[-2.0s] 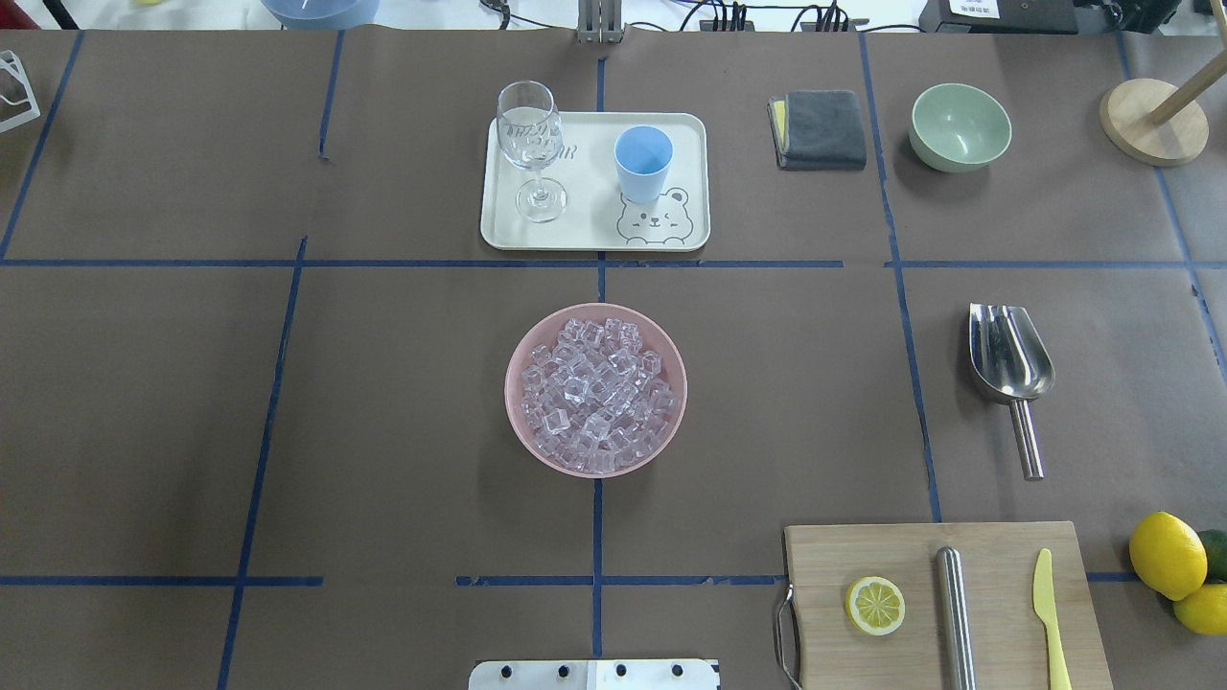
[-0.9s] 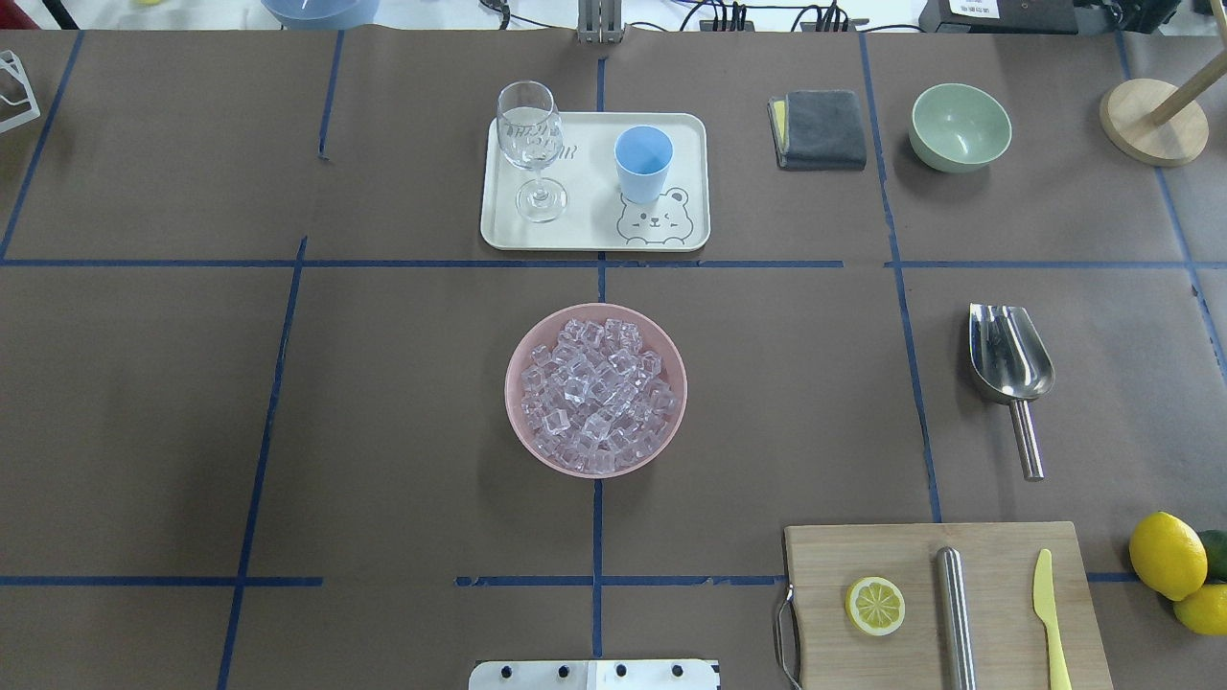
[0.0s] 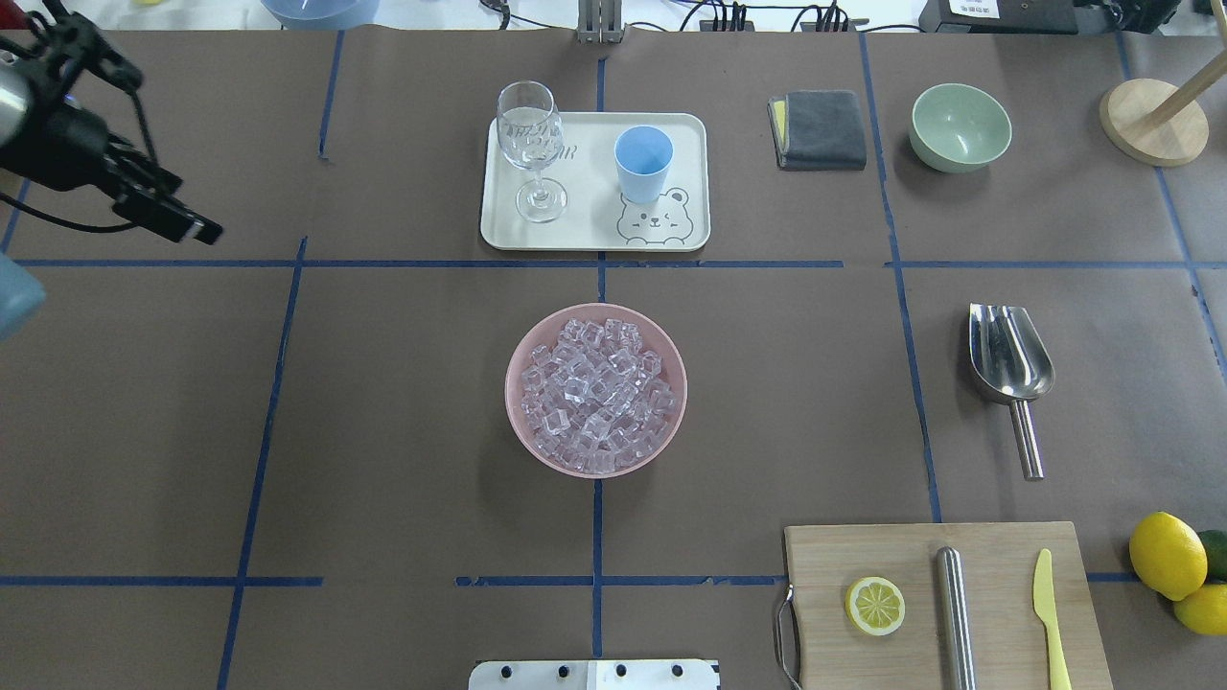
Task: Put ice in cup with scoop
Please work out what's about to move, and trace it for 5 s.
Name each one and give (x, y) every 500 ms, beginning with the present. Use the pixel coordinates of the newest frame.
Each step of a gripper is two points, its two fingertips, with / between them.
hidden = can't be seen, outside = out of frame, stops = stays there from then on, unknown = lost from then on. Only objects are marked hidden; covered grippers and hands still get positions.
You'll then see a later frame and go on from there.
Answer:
metal scoop: (1014, 372) (1014, 372) (1014, 372) (1014, 372) (1014, 372) (1014, 372) (1014, 372) (1014, 372) (1014, 371) (1016, 363) (1032, 330)
robot's left gripper: (180, 195)/(216, 240) (349, 260)/(382, 306) (370, 249)/(399, 300) (367, 243)/(394, 298) (375, 236)/(401, 293) (377, 234)/(402, 293) (378, 233)/(402, 292) (385, 230)/(409, 289) (387, 228)/(412, 288) stops
robot's right gripper: outside (1178, 238)/outside (1080, 289)/(1152, 299) (1021, 360)/(1092, 374) (1001, 425)/(1074, 433) (957, 454)/(1030, 463) (957, 459)/(1031, 469) (969, 444)/(1037, 455) (976, 436)/(1035, 447) (993, 434)/(1021, 439) (1019, 404)/(1035, 409)

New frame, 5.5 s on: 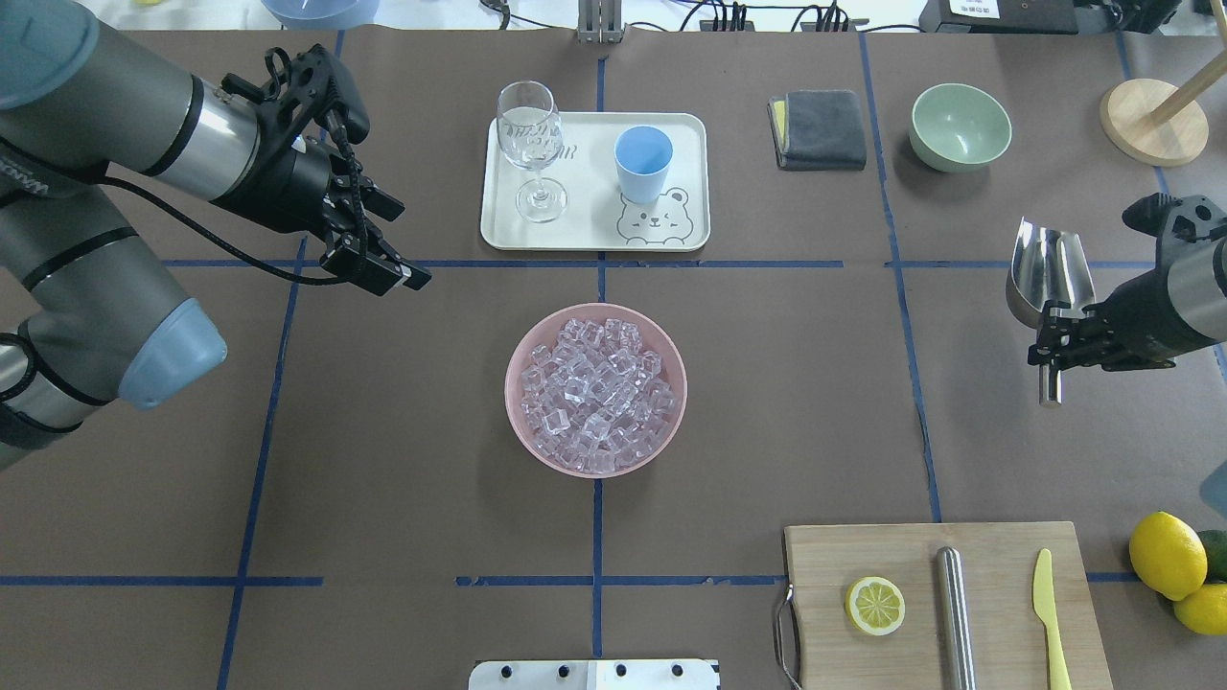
metal scoop: (1049, 295) (1056, 249) (1064, 203) (1057, 222) (1050, 241) (1040, 256) (1024, 253) (995, 270) (949, 311) (908, 328) (867, 338)
robot's left gripper: (401, 218)/(425, 280) (402, 215)/(426, 278) (403, 216)/(427, 279) (406, 216)/(430, 279) (424, 240)/(446, 306) (439, 307)/(459, 375) (461, 353)/(480, 421) (483, 372)/(496, 442) (501, 387)/(501, 460) stops
robot's right gripper: (1029, 359)/(1046, 364) (1021, 295)/(1038, 299) (1064, 267)/(1081, 268) (1085, 253)/(1101, 248) (1096, 296)/(1109, 286) (1095, 328)/(1106, 316) (1095, 295)/(1103, 278) (1061, 318)/(1065, 298) (1043, 331)/(1044, 311) (1021, 348)/(1021, 328) (972, 359)/(972, 339)

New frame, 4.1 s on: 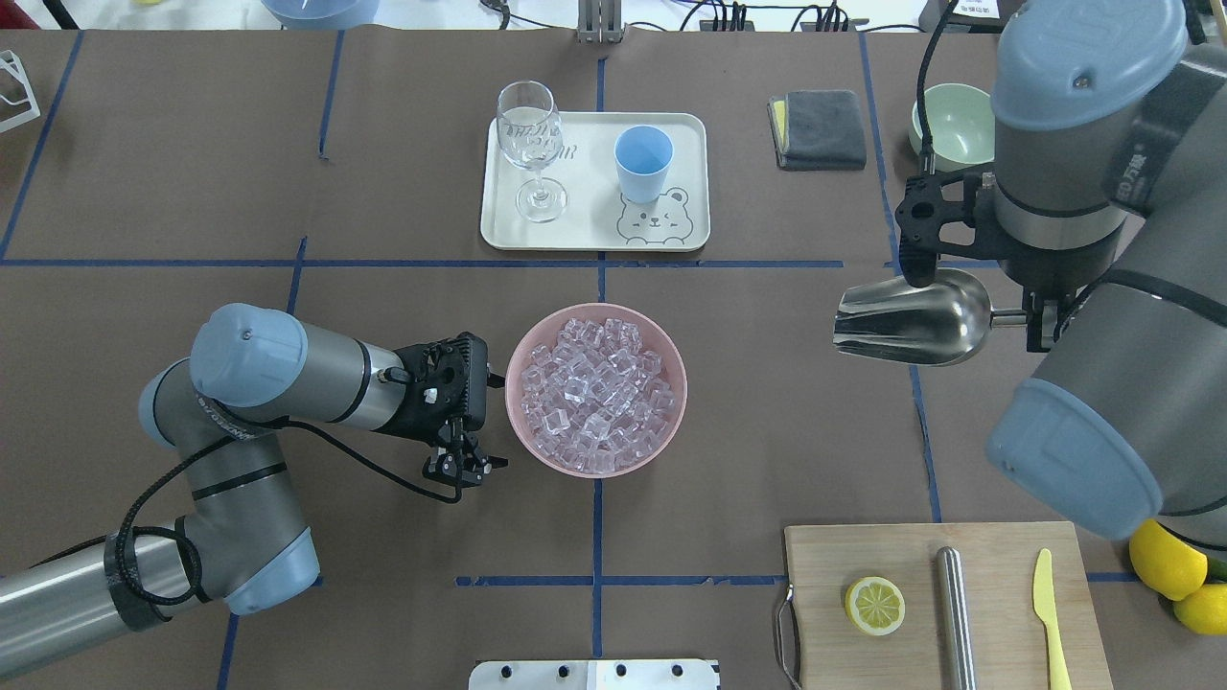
metal scoop: (939, 320) (899, 330) (858, 340) (832, 345) (811, 347) (791, 350) (765, 357) (727, 365) (701, 372) (693, 380) (688, 386)
robot's right gripper: (1039, 335)/(1039, 315) (1011, 351)/(1011, 331) (958, 359)/(958, 339) (907, 360)/(908, 340) (885, 361)/(887, 341) (871, 358)/(872, 338) (843, 358)/(844, 338) (808, 370)/(809, 350) (781, 373)/(782, 353) (776, 383)/(777, 363) (772, 393)/(772, 374)

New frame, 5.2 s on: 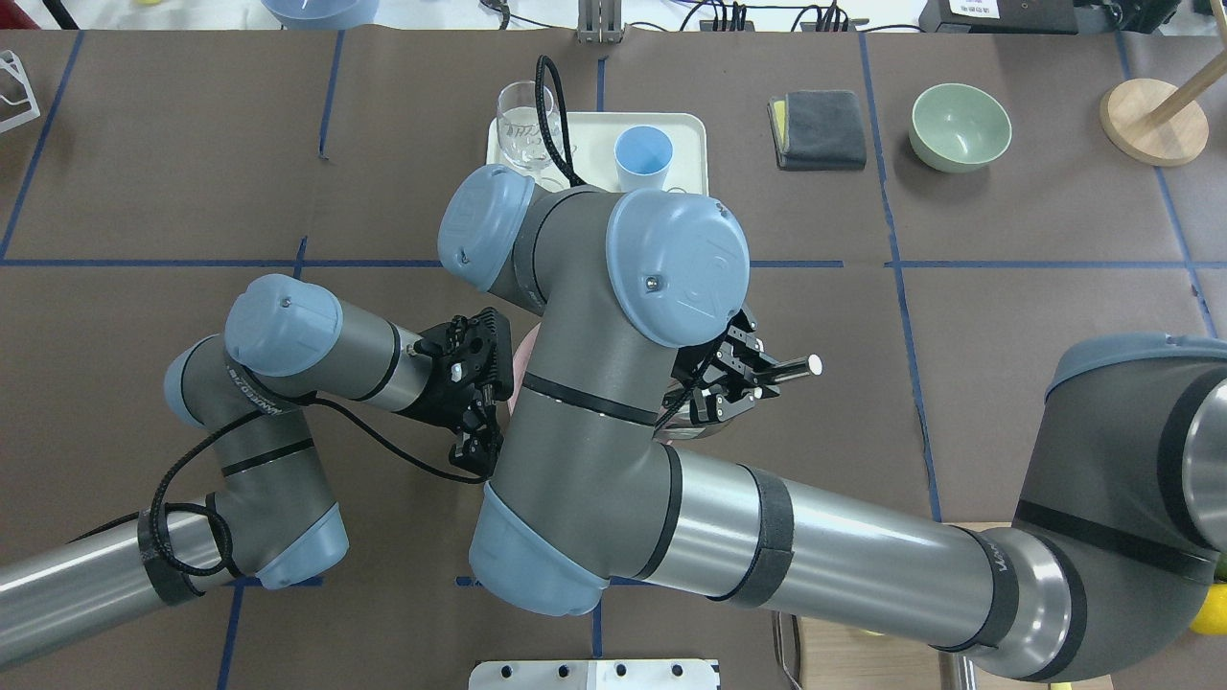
metal scoop: (686, 387) (674, 387) (662, 387) (651, 387) (646, 383) (641, 380) (640, 371) (640, 363) (640, 357) (645, 348) (656, 333)
pink bowl of ice: (598, 391) (604, 388) (610, 386) (616, 383) (618, 381) (621, 380) (621, 376) (620, 374) (616, 374) (608, 376) (598, 380)
clear ice cubes: hidden hidden hidden hidden hidden (592, 380) (592, 370) (592, 361) (590, 354) (595, 345) (610, 331)
robot's left gripper: (518, 385)/(523, 454) (525, 382)/(530, 452) (532, 378)/(537, 449) (532, 371)/(537, 441) (533, 364)/(538, 435) (535, 358)/(541, 429) (536, 356)/(542, 427) (533, 355)/(537, 426) (528, 348)/(533, 419) (523, 342)/(527, 412) (519, 339)/(523, 409)
robot's right gripper: (771, 394)/(771, 374) (767, 393)/(767, 373) (753, 392)/(753, 373) (740, 391)/(740, 372) (736, 390)/(736, 371) (734, 388)/(734, 370) (738, 375)/(737, 357) (729, 369)/(730, 352) (718, 370)/(720, 353) (724, 368)/(726, 350) (735, 358)/(736, 341)

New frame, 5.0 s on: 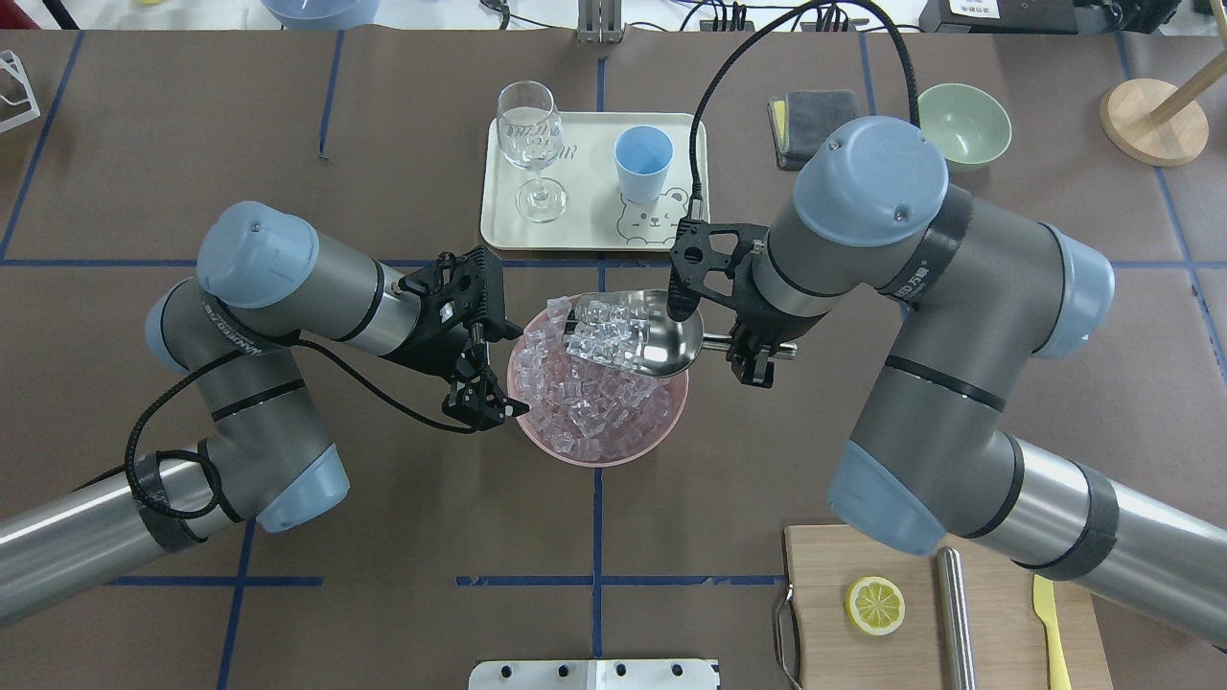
metal scoop: (654, 335) (680, 303) (705, 263) (744, 202) (780, 154) (778, 128) (756, 135) (734, 148) (724, 165) (710, 165) hidden
clear ice cubes: (608, 333) (639, 299) (674, 258) (724, 199) (762, 150) (763, 122) (741, 127) (719, 141) (706, 159) (686, 156) hidden
robot's left gripper: (519, 339)/(524, 410) (498, 324)/(506, 393) (457, 289)/(469, 357) (385, 232)/(407, 296) (234, 148)/(272, 207) (90, 136)/(141, 189) (17, 146)/(73, 195) outside/(49, 181) stops
robot's right gripper: (733, 359)/(735, 342) (762, 334)/(764, 317) (784, 301)/(786, 284) (813, 257)/(817, 241) (855, 217)/(864, 203) (826, 190)/(839, 179) (796, 193)/(809, 183) (771, 209)/(784, 199) (750, 216)/(764, 207) stops

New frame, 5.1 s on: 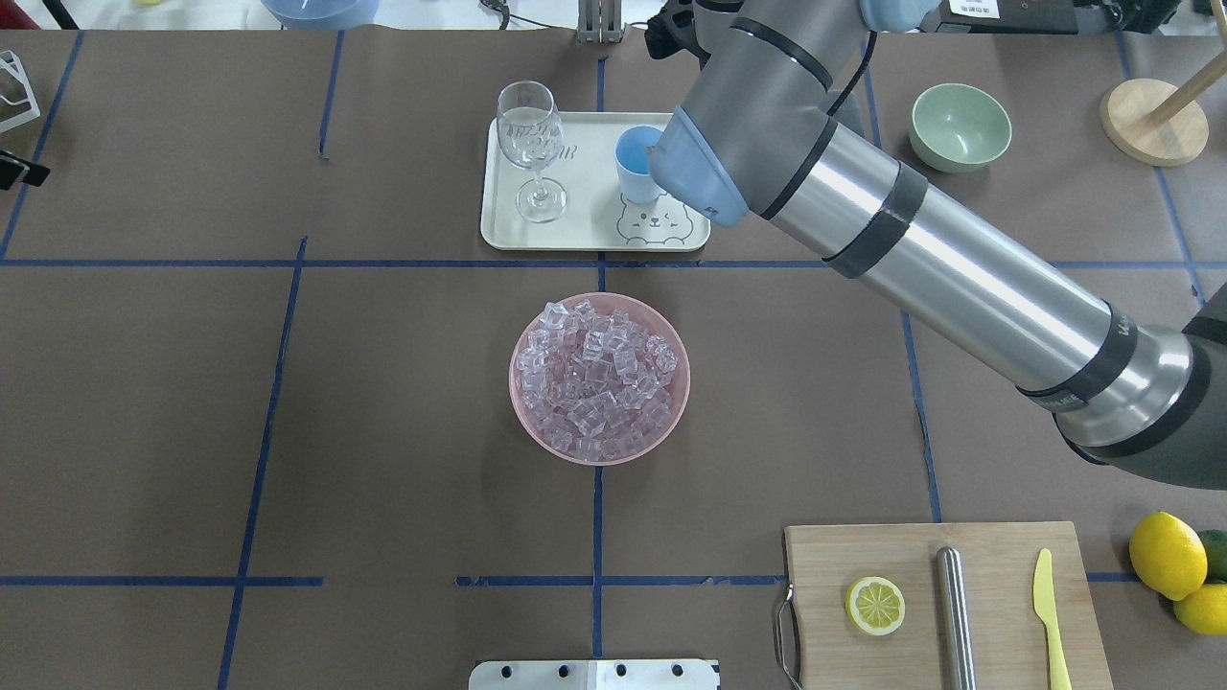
metal scoop: hidden hidden hidden hidden hidden hidden (989, 211) (1061, 271) (1077, 318) (1044, 366) (1031, 378)
robot's left gripper: outside/(42, 178) outside/(41, 178) outside/(42, 176) outside/(41, 175) outside/(40, 175) outside/(29, 175) outside/(8, 189) outside stops
robot's right gripper: (743, 208)/(759, 199) (738, 204)/(754, 195) (735, 202)/(751, 193) (729, 197)/(745, 188) (733, 197)/(749, 188) (829, 191)/(847, 183) (991, 249)/(1012, 243) (1109, 345)/(1131, 341) (1089, 387)/(1110, 385) (1057, 430)/(1076, 429) (1036, 442)/(1055, 442)

